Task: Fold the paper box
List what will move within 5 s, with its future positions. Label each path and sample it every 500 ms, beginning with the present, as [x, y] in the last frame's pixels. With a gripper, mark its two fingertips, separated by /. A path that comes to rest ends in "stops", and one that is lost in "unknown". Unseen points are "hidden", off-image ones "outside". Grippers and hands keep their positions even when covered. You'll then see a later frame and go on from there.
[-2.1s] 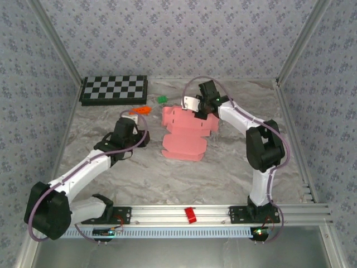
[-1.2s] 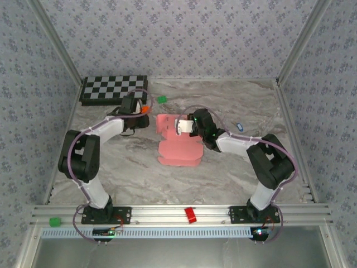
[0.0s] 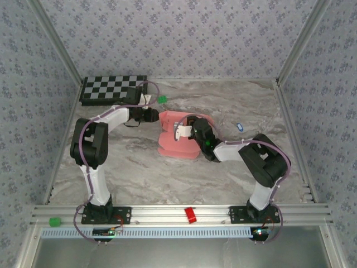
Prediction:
pink paper box: [182, 133] [182, 135] [182, 135] [182, 135] [182, 134] [182, 133] [180, 134] [175, 137] [171, 139] stops
robot's left gripper: [151, 118]/[157, 117] [155, 123]/[160, 123] [159, 123]/[164, 124] [162, 123]/[167, 126] [166, 122]/[170, 124] [166, 123]/[170, 124] [168, 122]/[168, 122] [159, 122]/[159, 122] [151, 128]/[151, 128] [150, 132]/[151, 132] [152, 132]/[152, 132]
robot's right gripper: [189, 117]/[189, 117] [189, 118]/[189, 118] [189, 118]/[189, 118] [189, 119]/[189, 118] [189, 118]/[189, 118] [189, 118]/[189, 118] [188, 118]/[188, 116] [182, 116]/[190, 102] [190, 108]/[206, 100] [193, 109]/[197, 108] [191, 112]/[192, 112]

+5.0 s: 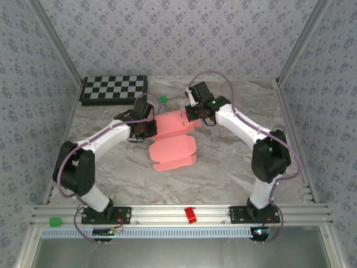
pink paper box: [172, 139] [175, 138] [176, 137] stops
robot's left gripper: [152, 132]/[152, 132] [154, 132]/[155, 132] [155, 131]/[156, 131] [156, 131]/[156, 131] [156, 131]/[156, 131] [156, 131]/[156, 131] [156, 130]/[157, 130] [156, 130]/[157, 130] stops
robot's right gripper: [191, 112]/[192, 112] [185, 116]/[186, 116] [186, 117]/[186, 117] [199, 117]/[199, 117] [200, 122]/[201, 122] [193, 123]/[193, 123] [188, 121]/[189, 121] [193, 115]/[196, 114] [214, 109]/[217, 108] [206, 114]/[209, 113] [200, 116]/[203, 115]

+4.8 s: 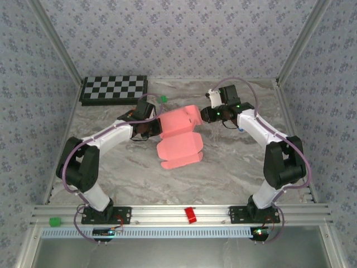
robot's right gripper: [202, 115]/[205, 114] [196, 117]/[200, 116] [191, 119]/[196, 117] [186, 122]/[193, 120] [185, 124]/[192, 121] [186, 125]/[192, 122] [188, 125]/[193, 122] [191, 123]/[194, 121] [193, 121]/[196, 120] stops

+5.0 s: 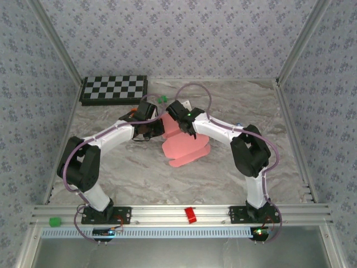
pink paper box: [183, 136] [182, 137] [181, 138] [181, 138] [181, 127] [181, 122] [182, 122] [182, 122] [182, 123] [183, 122] [187, 123]
robot's left gripper: [161, 131]/[161, 131] [161, 131]/[161, 131] [160, 131]/[161, 131] [160, 133]/[161, 133] [159, 128]/[159, 128] [160, 130]/[160, 130] [163, 134]/[163, 134] [163, 134]/[163, 134] [163, 135]/[163, 135] [164, 134]/[164, 134] [166, 139]/[168, 133]
robot's right gripper: [194, 121]/[196, 120] [194, 121]/[196, 121] [187, 121]/[194, 119] [184, 122]/[196, 117] [200, 114]/[212, 114] [201, 123]/[211, 126] [197, 127]/[204, 130] [197, 131]/[203, 134] [201, 131]/[208, 133] [200, 133]/[202, 134] [204, 134]/[205, 134]

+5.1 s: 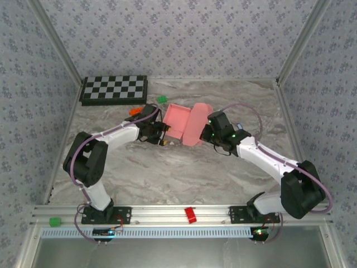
pink paper box: [188, 123] [193, 123] [195, 128] [192, 132] [187, 134] [183, 136] [181, 129] [181, 126] stops
robot's left gripper: [166, 141]/[169, 132] [159, 143]/[167, 129] [144, 127]/[156, 118] [142, 124]/[152, 121] [148, 138]/[151, 137] [155, 145]/[157, 145] [155, 144]/[157, 143] [145, 133]/[153, 131] [150, 114]/[159, 113] [159, 112]/[163, 112] [162, 113]/[163, 113]
robot's right gripper: [205, 133]/[205, 133] [211, 130]/[211, 130] [214, 126]/[214, 126] [206, 126]/[206, 126] [198, 124]/[198, 123] [192, 119]/[192, 119] [189, 117]/[189, 108] [200, 105]/[207, 95] [211, 134]/[221, 132] [208, 137]/[218, 137] [208, 138]/[217, 138]

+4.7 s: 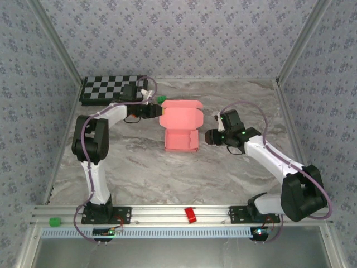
pink paper box: [181, 125] [177, 127] [173, 130] [170, 132] stops
robot's left gripper: [161, 114]/[164, 113] [162, 115]/[162, 115] [156, 121]/[156, 121] [148, 126]/[148, 126] [148, 125]/[148, 125] [148, 126]/[148, 126] stops
robot's right gripper: [208, 137]/[218, 137] [207, 139]/[216, 139] [201, 139]/[209, 139] [191, 139]/[199, 139] [185, 138]/[193, 137] [184, 140]/[190, 139] [185, 139]/[189, 138] [187, 140]/[190, 139] stops

